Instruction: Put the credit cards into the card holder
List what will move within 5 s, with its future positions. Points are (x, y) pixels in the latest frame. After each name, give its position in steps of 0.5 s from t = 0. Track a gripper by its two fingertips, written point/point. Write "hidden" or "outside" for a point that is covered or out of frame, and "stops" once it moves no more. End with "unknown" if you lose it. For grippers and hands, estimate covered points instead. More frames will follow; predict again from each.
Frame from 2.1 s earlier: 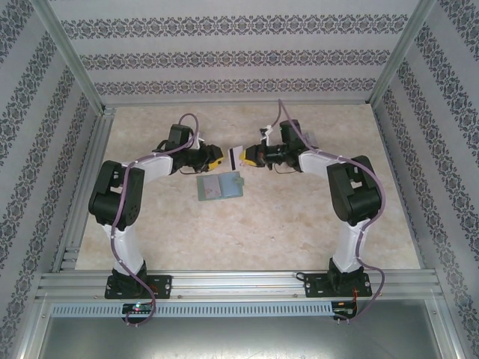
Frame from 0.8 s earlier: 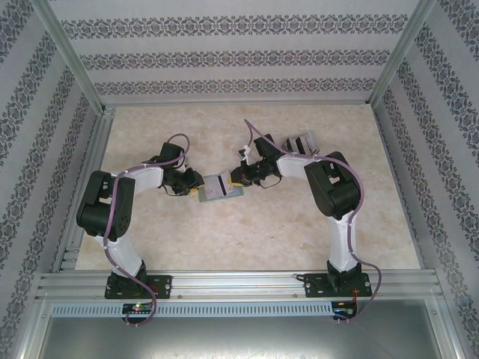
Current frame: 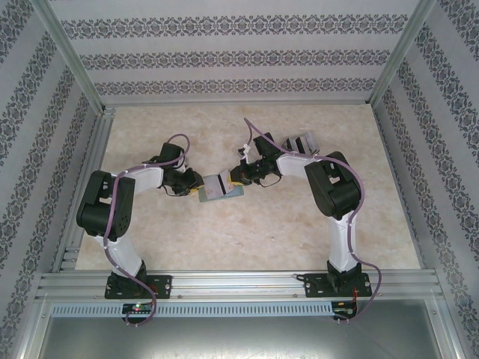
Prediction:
white card with black stripe: (225, 183) (223, 185) (221, 184) (221, 184) (221, 183) (219, 184) (216, 185) stops
robot's left gripper: (198, 188)/(202, 185) (198, 188)/(202, 185) (199, 188)/(202, 186) (199, 188)/(201, 187) (200, 188)/(201, 187) (200, 188)/(201, 187) (200, 188)/(201, 187) (200, 188)/(201, 187) (200, 188)/(201, 187) (201, 168)/(204, 166) (202, 183)/(205, 181)
robot's right gripper: (229, 182)/(229, 182) (226, 184)/(227, 184) (224, 184)/(224, 184) (226, 183)/(226, 183) (225, 183)/(226, 183) (222, 184)/(223, 184) (215, 186)/(216, 186) (212, 186)/(218, 187) (224, 180)/(230, 181) (232, 200)/(237, 200) (234, 185)/(239, 186)

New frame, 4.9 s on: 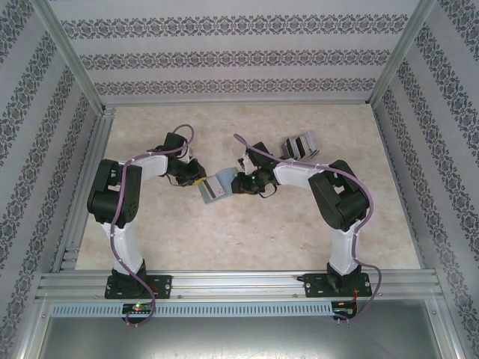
white card with black stripe: (214, 188) (221, 189) (228, 191) stops
robot's left gripper: (203, 179)/(205, 178) (206, 197)/(209, 196) (224, 203)/(227, 201) (232, 188)/(236, 187) (247, 165)/(253, 163) (261, 151)/(267, 148) (271, 146)/(277, 143) (283, 154)/(290, 150) stops
robot's right gripper: (234, 191)/(239, 191) (226, 172)/(231, 173) (212, 173)/(217, 174) (224, 154)/(230, 155) (277, 134)/(285, 136) (307, 141)/(317, 143) (314, 141)/(324, 144) (310, 143)/(320, 146) stops

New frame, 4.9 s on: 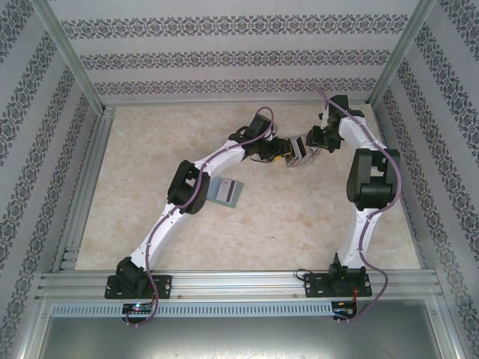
white patterned card: (311, 142) (312, 141) (313, 141) (314, 139) (314, 138) (311, 132) (286, 135) (254, 157) (226, 182) (226, 188) (226, 191)
robot's left gripper: (282, 156)/(289, 152) (282, 156)/(289, 152) (282, 156)/(289, 152) (282, 156)/(289, 152) (282, 156)/(289, 153) (281, 156)/(288, 153) (264, 148)/(271, 145) (216, 168)/(223, 165) (199, 170)/(206, 167) (195, 183)/(201, 181) (193, 189)/(199, 187)
robot's right gripper: (311, 145)/(321, 147) (313, 143)/(323, 145) (315, 141)/(323, 143) (317, 140)/(319, 141) (318, 138)/(318, 139) (313, 133)/(313, 133) (289, 136)/(290, 137) (257, 158)/(258, 158) (230, 182)/(230, 183) (229, 191)/(230, 191) (230, 191)/(230, 191)

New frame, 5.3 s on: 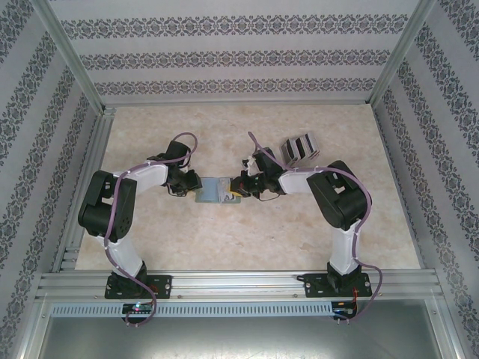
white patterned card: (226, 191) (223, 190) (222, 189) (217, 189) (217, 189) (217, 190) (216, 191) (214, 191) (211, 190) (208, 190) (206, 189)
robot's right gripper: (229, 190)/(230, 191) (227, 189)/(227, 190) (226, 189)/(227, 189) (221, 188)/(221, 188) (216, 188)/(218, 189) (220, 189)/(227, 190) (224, 188)/(226, 189) (220, 191)/(222, 191) (217, 190)/(220, 190) (214, 190)/(216, 191) (211, 190)/(214, 191)

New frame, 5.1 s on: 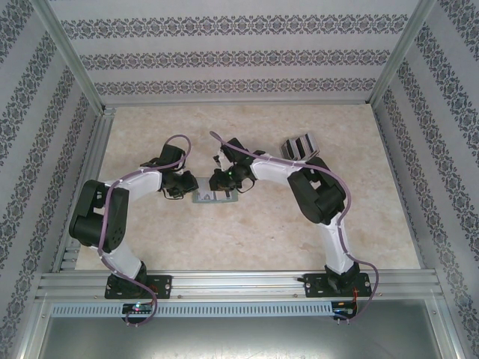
green card holder: (215, 190) (216, 189) (220, 188) (222, 189) stops
robot's left gripper: (191, 190)/(196, 188) (193, 189)/(197, 187) (199, 181)/(204, 178) (215, 180)/(220, 177) (223, 183)/(228, 179) (225, 181)/(233, 176) (221, 172)/(227, 169) (219, 186)/(221, 185) (219, 191)/(220, 191) stops
robot's right gripper: (212, 189)/(214, 189) (239, 179)/(246, 181) (233, 187)/(239, 189) (227, 182)/(233, 186) (234, 179)/(241, 184) (241, 177)/(248, 182) (240, 179)/(247, 182) (228, 180)/(235, 183) (228, 182)/(235, 186) (227, 182)/(232, 184) (231, 180)/(233, 181)

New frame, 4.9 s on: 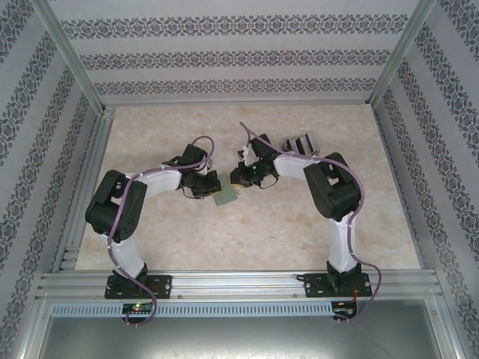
green card holder: (223, 189) (231, 186) (240, 185) (240, 185) (238, 184) (236, 182) (226, 170) (221, 178) (226, 188) (233, 194) (236, 189)
robot's left gripper: (220, 191)/(220, 190) (219, 192)/(219, 192) (217, 194)/(220, 192) (224, 191)/(231, 185) (228, 185)/(234, 179) (231, 182)/(233, 180) (222, 163)/(224, 163) (219, 173)/(221, 174) (231, 185)/(240, 191) (233, 192)/(242, 195) (220, 206)/(227, 205)
robot's right gripper: (230, 183)/(232, 183) (238, 180)/(241, 179) (247, 181)/(252, 178) (245, 182)/(250, 181) (243, 182)/(248, 181) (242, 182)/(247, 183) (248, 178)/(255, 180) (254, 172)/(261, 175) (262, 169)/(269, 172) (258, 170)/(265, 172) (240, 182)/(246, 183)

